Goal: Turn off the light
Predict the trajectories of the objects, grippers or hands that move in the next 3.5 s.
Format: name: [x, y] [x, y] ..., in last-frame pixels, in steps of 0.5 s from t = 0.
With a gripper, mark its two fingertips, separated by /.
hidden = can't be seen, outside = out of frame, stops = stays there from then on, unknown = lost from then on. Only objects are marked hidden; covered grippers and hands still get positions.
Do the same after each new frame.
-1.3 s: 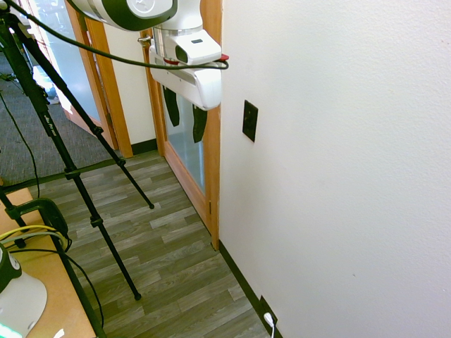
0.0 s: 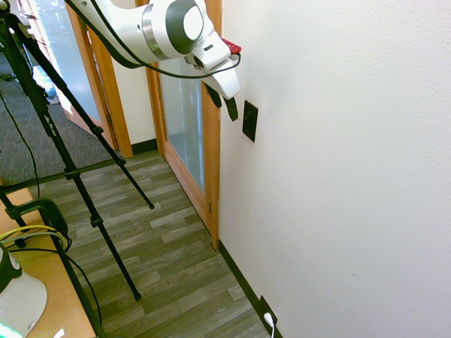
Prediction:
gripper: [235, 117]/[221, 106] [250, 118]/[238, 106] [254, 117]/[241, 106] [249, 115]/[243, 109] [248, 114]/[246, 112] [247, 116]/[247, 116] [246, 115]/[246, 115] [220, 106]/[220, 106]

